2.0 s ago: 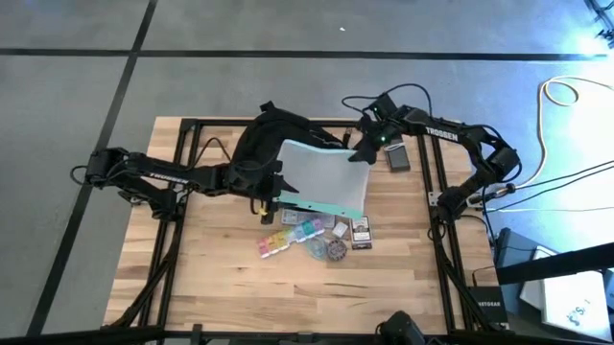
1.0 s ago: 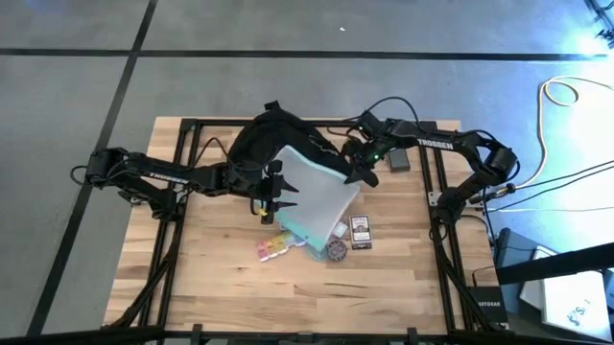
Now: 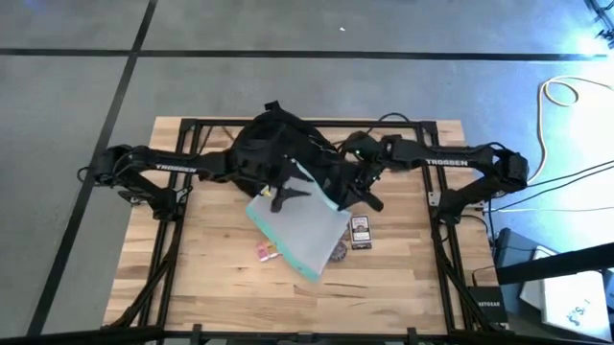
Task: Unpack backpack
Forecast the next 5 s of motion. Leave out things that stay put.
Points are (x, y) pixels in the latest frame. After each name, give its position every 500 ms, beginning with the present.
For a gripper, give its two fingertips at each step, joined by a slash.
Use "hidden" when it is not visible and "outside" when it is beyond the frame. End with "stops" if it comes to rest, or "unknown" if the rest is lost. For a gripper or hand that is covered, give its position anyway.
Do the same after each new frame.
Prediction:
translucent zip pouch with teal edges: (298, 220) (298, 228) (297, 228) (296, 229) (296, 230) (296, 231) (296, 232) (293, 222) (289, 223) (285, 231) (281, 237)
robot's left gripper: (314, 184)/(311, 195) (326, 198)/(322, 208) (325, 192)/(323, 202) (325, 201)/(324, 204) (327, 188)/(324, 201) (321, 195)/(319, 201) (320, 200)/(320, 200) (313, 184)/(313, 184) (284, 184)/(284, 184) (295, 183)/(289, 197) (287, 194)/(279, 209)
robot's right gripper: (337, 209)/(337, 209) (335, 209)/(335, 209) (335, 207)/(335, 207) (335, 207)/(335, 207) (335, 207)/(335, 207) (334, 207)/(334, 207) (334, 207)/(334, 207) (336, 191)/(335, 187) (333, 188)/(331, 178) (334, 193)/(332, 183) (336, 194)/(333, 184)

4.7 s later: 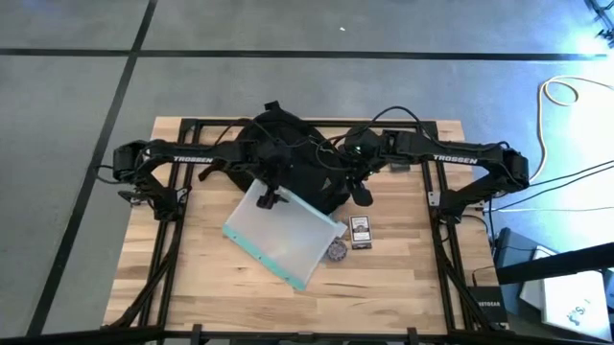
translucent zip pouch with teal edges: (284, 233) (279, 239) (274, 246) (269, 252) (265, 258) (262, 269) (264, 278) (271, 279) stops
robot's left gripper: (294, 186)/(288, 202) (287, 197)/(278, 212) (281, 204)/(272, 218) (278, 208)/(276, 210) (273, 213)/(273, 213) (265, 229)/(265, 229) (265, 243)/(265, 243) (278, 240)/(278, 240) (283, 242)/(283, 242) (283, 240)/(283, 240) (286, 235)/(286, 235)
robot's right gripper: (334, 193)/(332, 183) (335, 194)/(333, 184) (335, 194)/(333, 184) (335, 194)/(333, 184) (335, 194)/(333, 184) (327, 215)/(321, 207) (297, 231)/(293, 221) (299, 247)/(292, 237) (296, 243)/(290, 235) (291, 248)/(287, 242) (292, 264)/(285, 255)

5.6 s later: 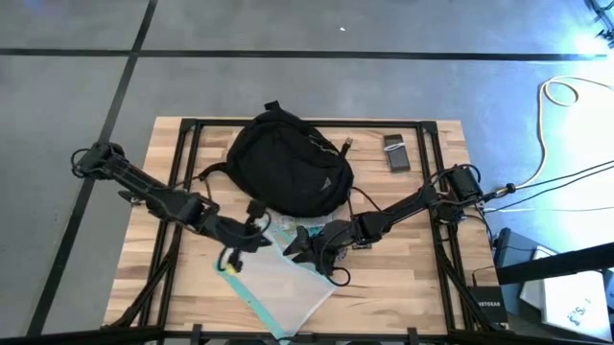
translucent zip pouch with teal edges: (274, 279) (275, 279) (275, 278) (275, 278) (274, 277) (270, 261) (265, 224) (280, 183) (305, 143) (291, 160) (281, 162)
robot's left gripper: (271, 244)/(271, 244) (276, 259)/(276, 259) (284, 258)/(284, 258) (288, 254)/(288, 254) (289, 254)/(289, 254) (285, 226)/(285, 226) (275, 228)/(275, 228) (270, 227)/(270, 227) (269, 225)/(269, 225) (276, 217)/(276, 217) (277, 213)/(277, 213)
robot's right gripper: (291, 262)/(283, 255) (294, 261)/(286, 256) (297, 264)/(289, 262) (294, 280)/(285, 279) (287, 276)/(285, 276) (286, 237)/(286, 237) (296, 167)/(296, 167) (302, 143)/(302, 143) (320, 134)/(320, 134) (306, 148)/(306, 148) (293, 156)/(293, 156)

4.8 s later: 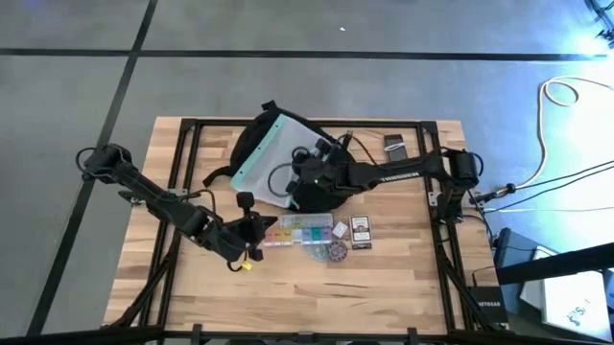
translucent zip pouch with teal edges: (281, 162) (280, 162) (277, 166) (273, 170) (270, 172) (270, 173) (270, 175) (272, 173) stops
robot's left gripper: (277, 217)/(277, 217) (285, 206)/(285, 206) (289, 193)/(291, 195) (278, 175)/(289, 188) (275, 171)/(286, 183) (272, 170)/(282, 182) (281, 179)/(281, 179) stops
robot's right gripper: (293, 158)/(293, 158) (290, 156)/(291, 155) (290, 157)/(291, 156) (284, 165)/(285, 163) (282, 174)/(283, 173) (279, 194)/(279, 192) (281, 186)/(281, 185) (290, 187)/(290, 183) (311, 216)/(311, 209) (331, 246)/(331, 235) (332, 263)/(336, 237)

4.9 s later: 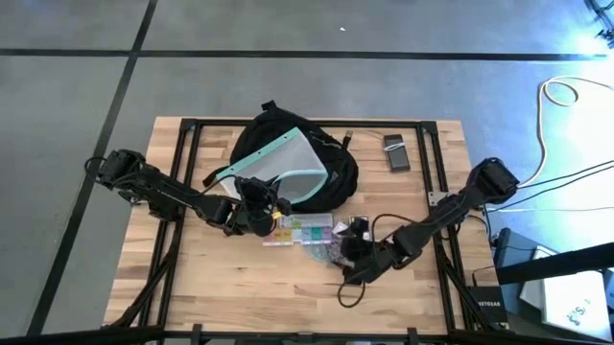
round clear tub of paper clips: (337, 250) (337, 250) (337, 250) (337, 250) (337, 250) (336, 251) (331, 248) (325, 242) (321, 236) (316, 226) (307, 206)
robot's left gripper: (280, 176)/(281, 177) (280, 176)/(281, 176) (280, 176)/(281, 176) (281, 177)/(281, 177) (281, 177)/(281, 177) (281, 177)/(281, 177) (286, 184)/(286, 184) (289, 191)/(290, 192) stops
robot's right gripper: (332, 262)/(337, 236) (333, 264)/(337, 240) (333, 266)/(336, 243) (334, 265)/(337, 244) (334, 264)/(337, 245) (334, 264)/(336, 246) (325, 263)/(324, 243) (323, 260)/(323, 239) (320, 251)/(321, 231) (311, 240)/(312, 220) (303, 209)/(308, 192)

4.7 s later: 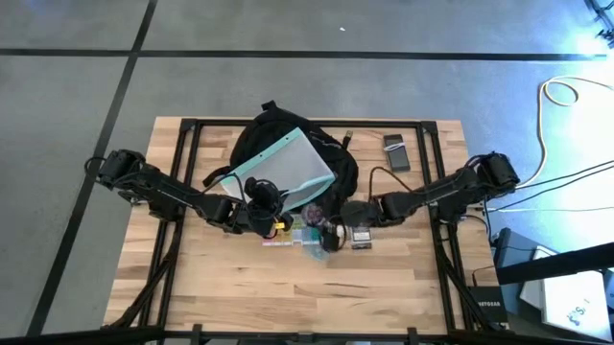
translucent zip pouch with teal edges: (278, 175) (278, 176) (282, 180) (285, 184) stops
round clear tub of paper clips: (312, 214) (303, 198) hidden hidden hidden hidden hidden hidden hidden hidden hidden
robot's right gripper: (307, 223)/(310, 204) (297, 202)/(305, 186) (290, 185)/(299, 168) (293, 199)/(299, 177) (310, 231)/(312, 208) (311, 238)/(311, 214) (311, 238)/(311, 214) (311, 238)/(311, 214) (310, 238)/(310, 214) (307, 248)/(306, 224) (306, 249)/(308, 225)

